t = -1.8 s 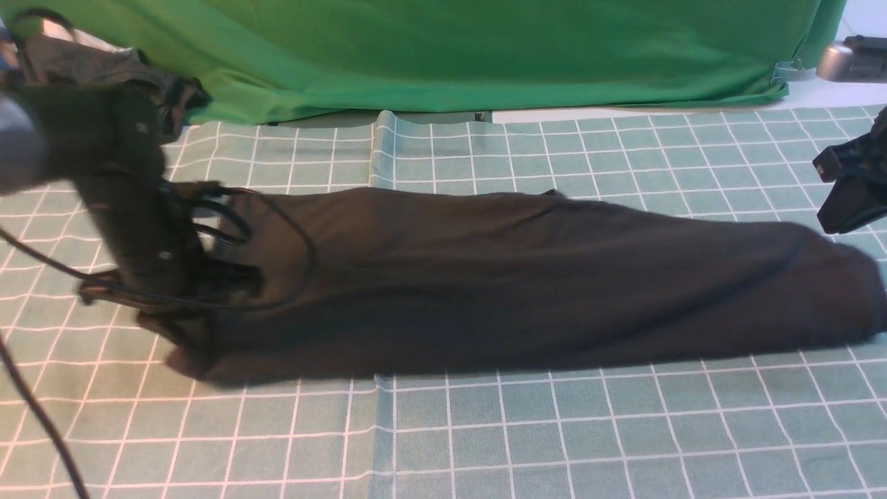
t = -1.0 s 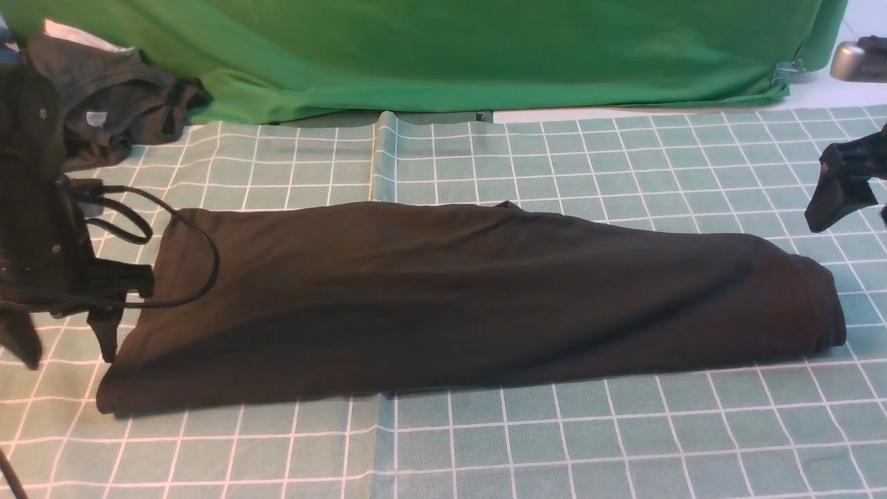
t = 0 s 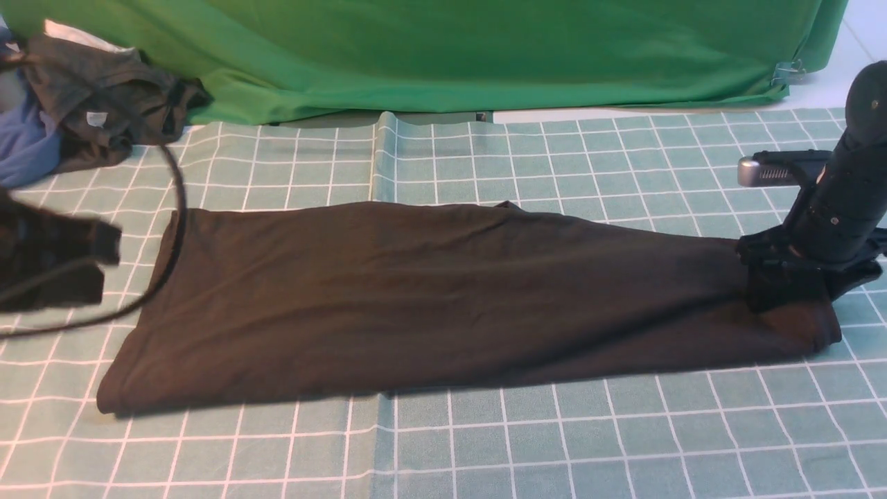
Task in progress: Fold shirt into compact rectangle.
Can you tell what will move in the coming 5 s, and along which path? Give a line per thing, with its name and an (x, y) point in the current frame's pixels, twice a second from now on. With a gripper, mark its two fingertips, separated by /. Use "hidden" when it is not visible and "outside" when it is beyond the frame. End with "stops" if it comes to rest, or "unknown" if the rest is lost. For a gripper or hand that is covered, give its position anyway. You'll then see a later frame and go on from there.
dark brown shirt: (446, 302) (434, 299) (422, 296) (407, 295) (381, 298) (360, 301) stops
robot's left gripper: (84, 286)/(86, 286) (0, 319)/(2, 319) outside (19, 321)/(21, 321) (17, 321)/(19, 321) (11, 321)/(13, 321) (2, 328)/(4, 328) (185, 291)/(186, 290) (220, 331)/(222, 330) (182, 348)/(183, 347) (183, 321)/(185, 321)
robot's right gripper: (756, 308)/(810, 304) (814, 282)/(821, 281) (775, 229)/(782, 228) (456, 172)/(463, 172) (267, 243)/(274, 243) (217, 283)/(240, 286) (286, 235)/(322, 231) (471, 105)/(474, 104) (482, 272)/(484, 270) (498, 354)/(500, 353) (470, 314)/(472, 312)

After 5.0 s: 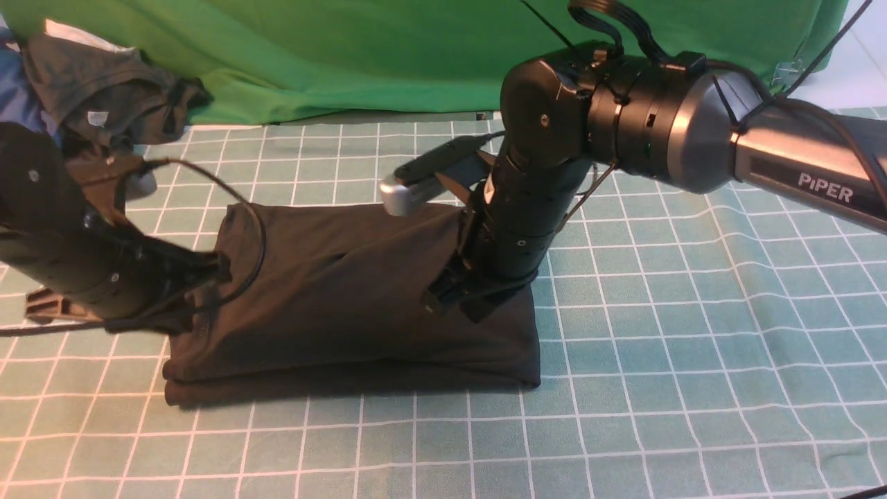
robot's left gripper: (183, 321)/(185, 321) (220, 407)/(221, 407) (164, 343)/(166, 343) outside outside outside outside outside (33, 390)/(35, 391) (63, 420)/(65, 420) (66, 421)/(68, 421)
robot's right gripper: (470, 314)/(472, 312) (484, 369)/(486, 368) (521, 207)/(523, 205) outside outside outside outside outside outside outside outside

